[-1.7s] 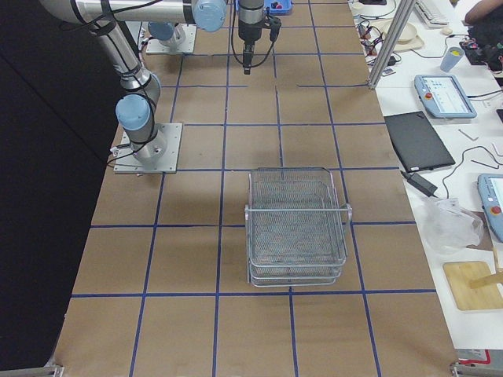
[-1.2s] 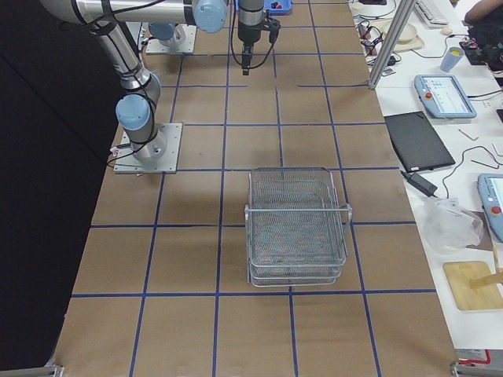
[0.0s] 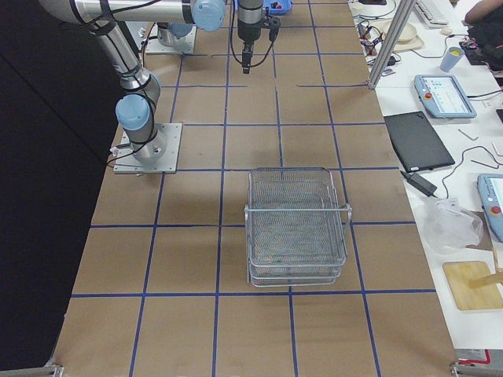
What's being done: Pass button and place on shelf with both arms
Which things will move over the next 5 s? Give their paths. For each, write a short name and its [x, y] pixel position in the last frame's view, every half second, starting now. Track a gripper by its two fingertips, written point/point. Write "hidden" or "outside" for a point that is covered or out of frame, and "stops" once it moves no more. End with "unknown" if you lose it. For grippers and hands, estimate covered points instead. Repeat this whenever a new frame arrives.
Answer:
robot's left gripper: outside outside outside outside outside/[274, 1] outside/[273, 5] outside/[271, 5] [281, 2]/[271, 6] [278, 3]/[273, 5] outside outside

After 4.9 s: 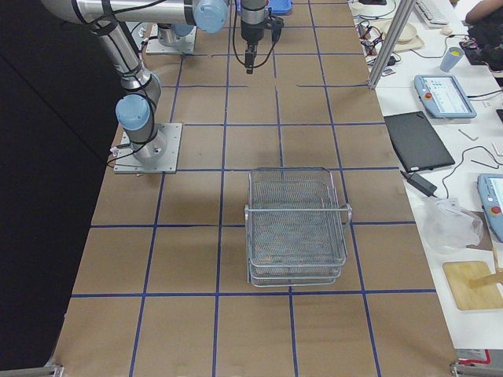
robot's left gripper: outside [261, 10]/[253, 10] [262, 14]/[253, 14] [263, 16]/[255, 17] [266, 18]/[257, 19] stops
robot's right gripper: [254, 58]/[250, 74] [256, 50]/[248, 67] [258, 34]/[243, 51] [269, 29]/[249, 42] [275, 26]/[252, 33] [272, 28]/[250, 34] [266, 23]/[244, 28] [264, 23]/[242, 27] [265, 24]/[244, 29] [267, 22]/[246, 26] [273, 20]/[251, 24]

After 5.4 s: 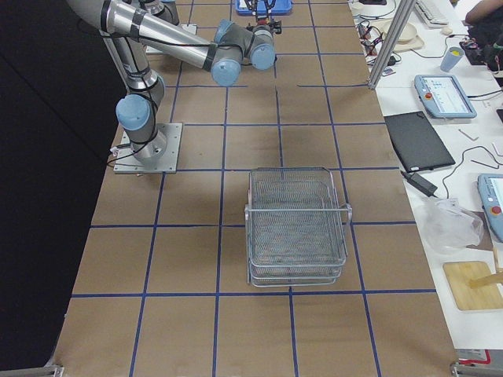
red push button: [262, 23] [262, 23] [262, 23] [262, 23] [262, 23] [263, 31] [263, 53] [266, 79] [273, 111] [280, 144] [285, 166]
robot's left gripper: [267, 21]/[258, 22] [267, 21]/[258, 22] [268, 21]/[258, 22] [267, 21]/[258, 22] [271, 18]/[253, 20] [276, 13]/[256, 16] [289, 1]/[273, 6] outside outside outside outside
robot's right gripper: [272, 23]/[251, 26] [270, 23]/[250, 26] [268, 23]/[252, 25] [265, 22]/[256, 24] [266, 22]/[257, 24] [268, 29]/[259, 32] [269, 46]/[261, 52] [265, 74]/[262, 82] [271, 115]/[271, 124] [280, 147]/[282, 156] [286, 165]/[289, 174]

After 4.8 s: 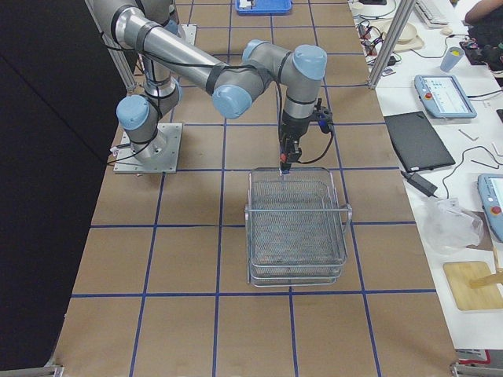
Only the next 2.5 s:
red push button: [284, 163] [286, 170] [289, 178] [292, 185] stops
robot's right gripper: [284, 159]/[287, 168] [288, 170]/[291, 179] [288, 170]/[291, 183] [276, 147]/[280, 167] [268, 88]/[266, 108] [254, 52]/[252, 67]

